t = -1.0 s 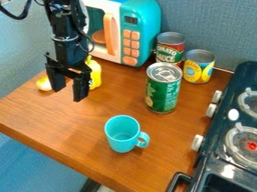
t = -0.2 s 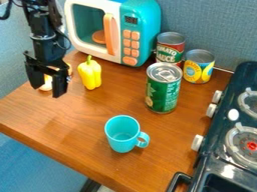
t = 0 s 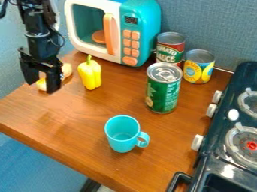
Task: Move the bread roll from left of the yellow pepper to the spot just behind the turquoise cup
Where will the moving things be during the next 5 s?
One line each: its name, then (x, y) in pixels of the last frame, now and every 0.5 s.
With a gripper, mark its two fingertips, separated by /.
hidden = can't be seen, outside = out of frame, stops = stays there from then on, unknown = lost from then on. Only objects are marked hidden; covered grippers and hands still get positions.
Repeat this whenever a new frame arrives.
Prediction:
bread roll: (55, 77) (55, 77) (55, 77) (55, 77) (53, 76) (48, 73) (26, 58) (47, 69) (65, 82) (82, 94) (97, 107)
black robot gripper: (32, 82)/(53, 91) (33, 75)/(53, 83) (35, 68)/(54, 75) (37, 73)/(56, 80) (41, 77)/(57, 83) (38, 76)/(53, 82) (14, 63)/(34, 69) (35, 73)/(54, 81) (53, 86)/(71, 94) (71, 98)/(88, 106) (86, 110)/(102, 118)

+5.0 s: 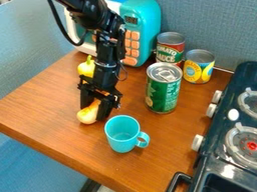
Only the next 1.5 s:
black robot gripper: (86, 110)/(102, 118) (87, 110)/(105, 118) (79, 93)/(102, 102) (70, 65)/(94, 73)

